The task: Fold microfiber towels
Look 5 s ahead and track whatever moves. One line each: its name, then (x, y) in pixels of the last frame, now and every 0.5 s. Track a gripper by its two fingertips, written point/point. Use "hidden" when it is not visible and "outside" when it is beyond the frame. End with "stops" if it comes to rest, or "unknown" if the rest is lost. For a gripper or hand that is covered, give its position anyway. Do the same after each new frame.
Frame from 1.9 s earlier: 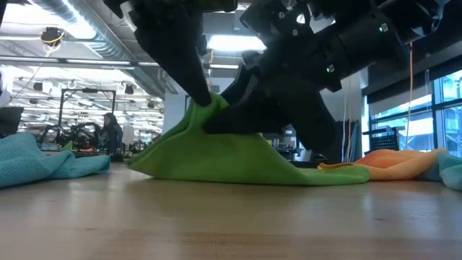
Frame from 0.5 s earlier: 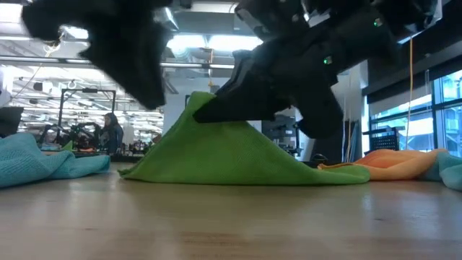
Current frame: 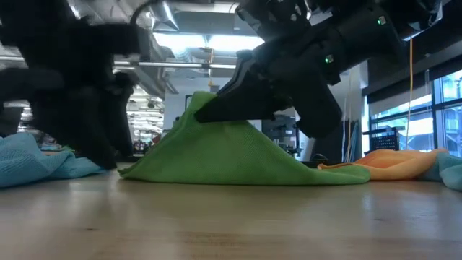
green microfiber towel: (222, 152) (223, 148) (224, 145) (228, 135) (234, 111) (236, 92) (239, 101) (243, 110) (276, 156) (285, 160) (283, 159)
robot's left gripper: (130, 157)/(114, 169) (141, 162)/(128, 179) (146, 165)/(133, 185) (139, 172)/(138, 174) (161, 57)/(161, 57) (175, 21)/(175, 21) (182, 17)/(182, 17) (163, 45)/(163, 45) (143, 106)/(143, 106) (221, 123)/(217, 121) (242, 146)/(238, 131)
robot's right gripper: (200, 116)/(200, 116) (199, 109)/(199, 109) (204, 90)/(204, 90) (205, 92)/(205, 92) (229, 14)/(229, 14) (249, 11)/(249, 11) (252, 22)/(252, 22) (302, 47)/(302, 47) (317, 115)/(317, 115) (309, 113)/(309, 113) (310, 108)/(310, 108)

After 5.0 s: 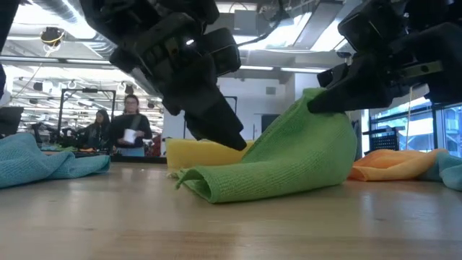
green microfiber towel: (283, 159) (281, 157) (280, 156) (279, 156) (278, 156) (268, 153) (257, 153) (251, 160) (251, 164) (252, 168) (253, 172)
robot's left gripper: (242, 146)/(238, 131) (244, 166)/(239, 152) (231, 170)/(222, 150) (231, 177)/(227, 161) (228, 188)/(227, 181) (217, 140)/(217, 140) (198, 131)/(198, 131) (188, 148)/(188, 148) (181, 154)/(181, 154) (180, 165)/(181, 166) (189, 129)/(190, 128)
robot's right gripper: (310, 108)/(310, 108) (307, 104)/(307, 104) (304, 103)/(304, 103) (302, 100)/(302, 100) (302, 100)/(302, 100) (303, 108)/(303, 108) (288, 107)/(288, 107) (272, 134)/(272, 134) (259, 150)/(259, 150) (265, 153)/(265, 152) (262, 146)/(267, 139)

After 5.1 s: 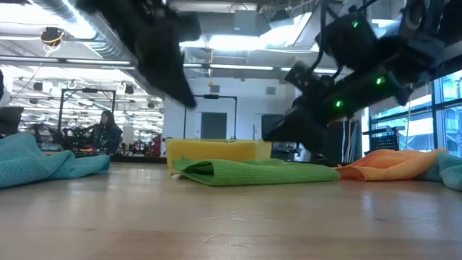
green microfiber towel: (253, 173) (253, 173) (253, 173) (253, 173) (253, 173) (253, 172) (253, 172) (253, 171) (254, 162) (256, 153) (256, 152)
robot's left gripper: (193, 108)/(194, 107) (203, 37)/(200, 32) (197, 58)/(197, 58) (203, 67)/(203, 67) (215, 76)/(215, 76) (214, 79)/(214, 79) (214, 81)/(214, 81) (212, 83)/(212, 83) (207, 88)/(202, 87) (200, 110)/(192, 112) (211, 139)/(205, 143)
robot's right gripper: (264, 138)/(269, 130) (289, 92)/(288, 93) (312, 93)/(308, 95) (279, 126)/(274, 126) (253, 157)/(238, 148) (239, 181)/(222, 167) (236, 192)/(224, 177) (233, 188)/(232, 188) (234, 166)/(234, 166) (247, 126)/(247, 126) (245, 123)/(245, 123)

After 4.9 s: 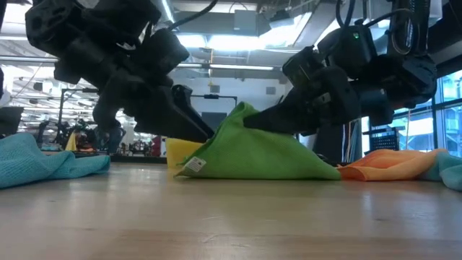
green microfiber towel: (256, 152) (256, 152) (256, 152) (256, 150) (257, 152) (261, 161) (262, 162) (257, 163) (238, 160) (220, 158) (218, 157)
robot's left gripper: (213, 137)/(206, 141) (205, 149)/(198, 155) (200, 171)/(194, 182) (198, 172)/(193, 184) (195, 176)/(195, 176) (208, 169)/(208, 169) (210, 170)/(210, 170) (210, 170)/(210, 170) (199, 174)/(199, 174) (162, 160)/(162, 160) (127, 124)/(127, 124)
robot's right gripper: (245, 123)/(245, 123) (245, 122)/(245, 122) (245, 122)/(245, 122) (245, 119)/(245, 119) (246, 121)/(245, 122) (261, 149)/(251, 149) (247, 164)/(240, 152) (243, 159)/(239, 145) (248, 159)/(247, 157) (251, 166)/(251, 166) (276, 143)/(276, 142)

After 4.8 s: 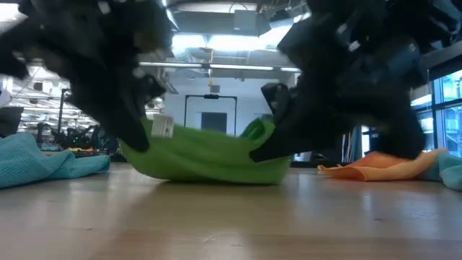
green microfiber towel: (209, 156) (233, 160) (257, 163) (267, 165) (271, 168) (282, 175) (285, 175) (279, 177) (272, 178) stops
robot's left gripper: (133, 153)/(133, 153) (133, 125)/(132, 125) (178, 128)/(178, 128) (209, 131)/(203, 133) (222, 139)/(218, 142) (219, 174)/(212, 179) (221, 173)/(217, 178) (221, 169)/(219, 173) (215, 143)/(209, 146) (205, 137)/(192, 150) (213, 111)/(189, 130)
robot's right gripper: (265, 166)/(264, 166) (303, 129)/(303, 129) (309, 163)/(309, 163) (305, 157)/(304, 157) (303, 154)/(303, 154) (331, 172)/(330, 172) (360, 178)/(349, 176) (378, 171)/(350, 168) (348, 159)/(326, 155) (344, 162)/(323, 157) (340, 163)/(321, 158)

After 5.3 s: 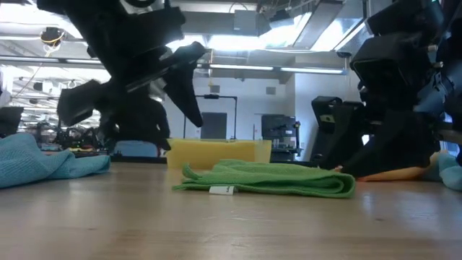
green microfiber towel: (271, 179) (272, 180) (270, 179) (276, 178) (286, 178) (288, 178) (289, 178) (287, 177) (280, 173) (276, 157) (268, 150)
robot's left gripper: (198, 126)/(169, 149) (200, 145)/(162, 173) (218, 148)/(183, 181) (227, 158)/(191, 192) (232, 167)/(199, 200) (233, 167)/(206, 196) (236, 168)/(208, 197) (231, 179)/(217, 194) (229, 180)/(229, 180) (225, 178)/(225, 178) (218, 144)/(218, 144)
robot's right gripper: (343, 176)/(323, 168) (341, 173)/(298, 149) (343, 180)/(301, 145) (320, 116)/(293, 98) (383, 171)/(350, 153) (397, 180)/(349, 154) (364, 199)/(322, 161) (338, 183)/(327, 172) (325, 171)/(324, 170) (313, 120)/(312, 119) (307, 138)/(307, 138)

